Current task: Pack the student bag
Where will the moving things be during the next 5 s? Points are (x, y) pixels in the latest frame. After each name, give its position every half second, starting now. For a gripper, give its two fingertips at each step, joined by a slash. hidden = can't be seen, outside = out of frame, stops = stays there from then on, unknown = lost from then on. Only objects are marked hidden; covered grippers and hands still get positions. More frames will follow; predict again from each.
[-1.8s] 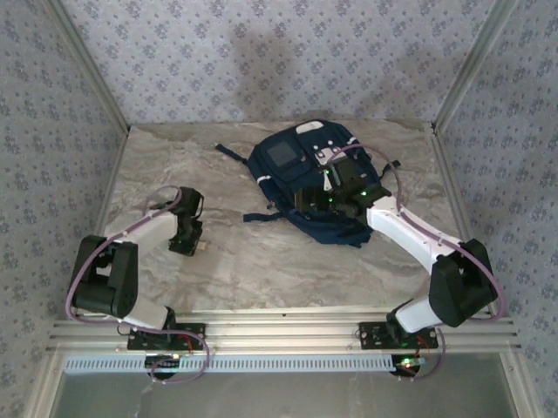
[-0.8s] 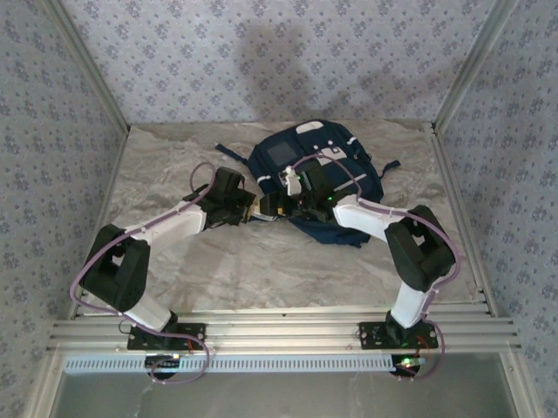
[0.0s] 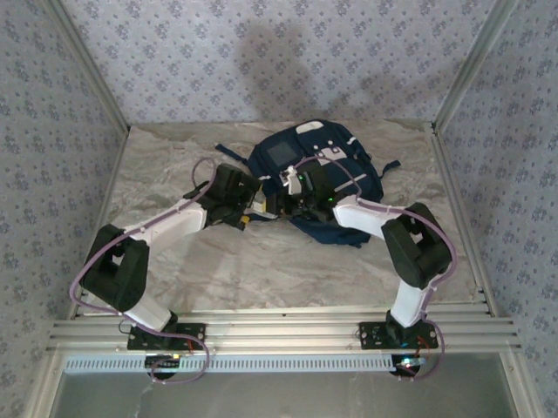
small clear plastic stationery item: (262, 208) (329, 179) (366, 192) (395, 203) (377, 199) (356, 197) (346, 198) (340, 200) (335, 201) hidden hidden
left gripper: (245, 224)/(261, 186) (284, 194)/(296, 180) (311, 205)/(322, 195) (333, 212)/(341, 207) (332, 204)/(337, 200) (331, 194)/(336, 190) (330, 189)/(335, 186) stops
right gripper: (267, 210)/(265, 203) (336, 189)/(337, 183) (371, 201)/(373, 195) (399, 211)/(403, 206) (382, 209)/(386, 203) (361, 204)/(365, 198) (352, 205)/(356, 198) (346, 208)/(351, 199) (343, 210)/(345, 200) (349, 211)/(341, 199) (355, 211)/(337, 198)

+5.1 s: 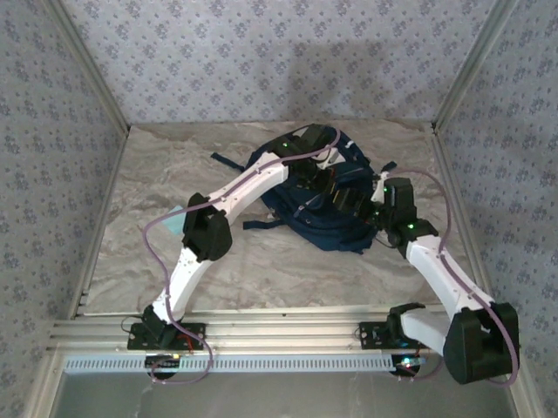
light blue sticky note pad: (177, 219) (177, 219) (177, 219) (177, 220) (178, 220) (181, 217) (192, 206) (229, 185) (276, 174) (296, 177) (300, 180)
left gripper: (329, 188)/(334, 183) (262, 203)/(279, 190) (196, 217)/(223, 197) (158, 228)/(188, 204) (162, 233)/(184, 211) (168, 229)/(180, 214) (181, 212)/(185, 205) (216, 188)/(219, 183) (262, 174)/(263, 170) (283, 176)/(285, 172) (288, 179)/(290, 174)
right gripper: (356, 212)/(336, 198) (342, 206)/(327, 193) (328, 200)/(318, 189) (321, 196)/(314, 187) (322, 198)/(316, 188) (324, 199)/(318, 189) (323, 199)/(317, 190) (313, 198)/(305, 189) (305, 190)/(296, 181) (305, 187)/(299, 179) (307, 185)/(306, 178)

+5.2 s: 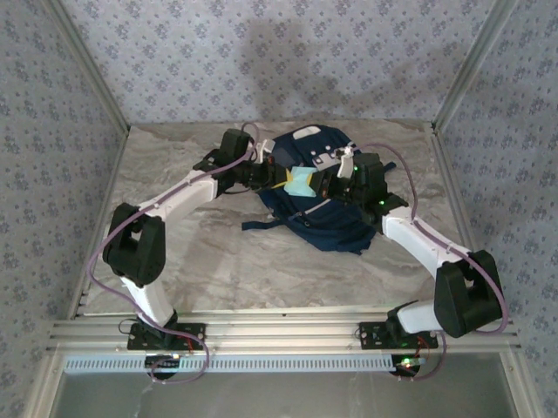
light blue sticky note pad: (301, 181) (316, 182) (373, 197) (389, 208) (387, 210) (384, 210) (370, 207) (351, 199) (343, 190) hidden (339, 193)
left gripper: (289, 180)/(290, 175) (274, 183)/(296, 168) (314, 193)/(328, 185) (334, 219)/(345, 210) (336, 224)/(347, 216) (335, 218)/(343, 213) (334, 204)/(340, 200) (334, 195)/(340, 191) (333, 193)/(339, 189) stops
right gripper: (309, 183)/(310, 178) (322, 183)/(323, 178) (378, 200)/(381, 195) (394, 210)/(397, 205) (392, 212)/(395, 207) (391, 212)/(393, 207) (378, 209)/(381, 204) (358, 201)/(361, 196) (346, 192)/(349, 187) (339, 194)/(343, 187) (351, 206)/(347, 187)

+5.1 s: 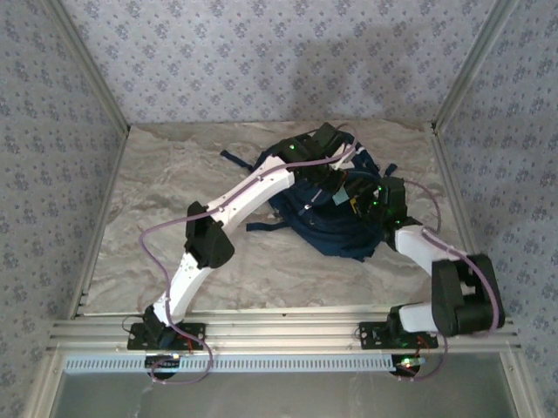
left gripper: (333, 190)/(339, 185) (313, 186)/(320, 180) (292, 183)/(301, 175) (280, 183)/(290, 174) (281, 189)/(290, 180) (282, 194)/(290, 186) (282, 197)/(288, 190) (280, 199)/(284, 194) (277, 198)/(281, 194) (274, 197)/(277, 192) (288, 201)/(292, 196)
right gripper: (354, 208)/(348, 186) (336, 215)/(330, 197) (317, 222)/(312, 208) (304, 226)/(299, 216) (299, 226)/(296, 217) (295, 226)/(292, 219) (294, 225)/(291, 219) (294, 225)/(293, 219) (298, 225)/(297, 219) (303, 226)/(302, 220) (298, 228)/(297, 222)

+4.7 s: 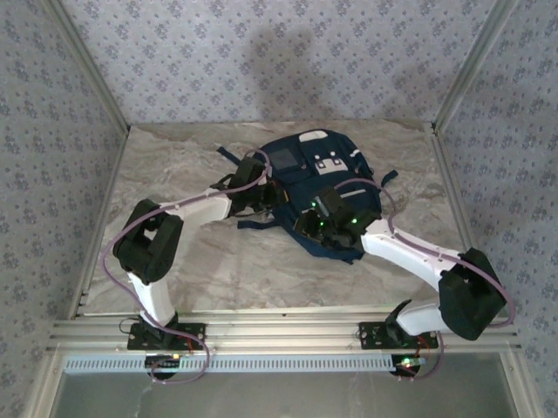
navy blue backpack: (322, 192) (324, 191) (323, 191) (322, 190) (313, 192) (301, 194) (290, 191) (288, 186) (294, 185) (293, 183) (292, 181)
left gripper: (283, 199)/(287, 195) (291, 202)/(295, 197) (291, 200)/(295, 195) (288, 200)/(292, 196) (275, 191)/(279, 186) (260, 179)/(263, 174) (243, 192)/(253, 179) (238, 209)/(252, 192) (248, 208)/(256, 197) (250, 206)/(258, 195) (252, 203)/(260, 192)
right gripper: (296, 229)/(296, 223) (300, 228)/(298, 222) (303, 236)/(300, 231) (321, 235)/(321, 230) (315, 234)/(312, 228) (302, 232)/(295, 225) (282, 223)/(271, 215) (270, 218)/(259, 210) (284, 221)/(275, 214) (305, 214)/(298, 208) (326, 207)/(322, 202)

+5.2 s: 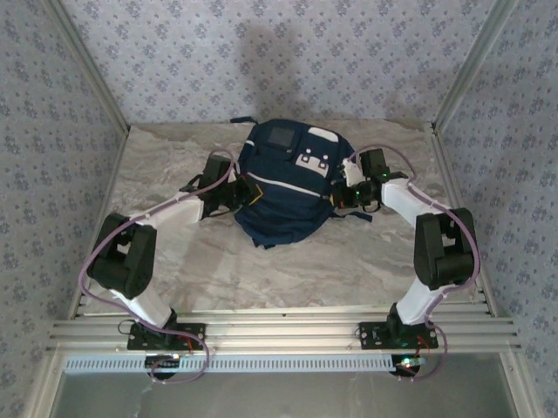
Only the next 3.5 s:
navy blue backpack: (292, 180) (281, 184) (271, 187) (272, 185) (268, 183) stops
left gripper: (253, 202)/(261, 192) (256, 203)/(264, 192) (259, 204)/(268, 192) (248, 216)/(264, 200) (240, 209)/(258, 193) (169, 199)/(185, 187) (137, 213)/(169, 203) (135, 217)/(180, 204)
right gripper: (334, 205)/(331, 199) (312, 211)/(304, 206) (290, 217)/(277, 212) (280, 223)/(275, 219) (299, 218)/(293, 211) (366, 222)/(358, 212) (382, 221)/(372, 211) (379, 218)/(367, 207)

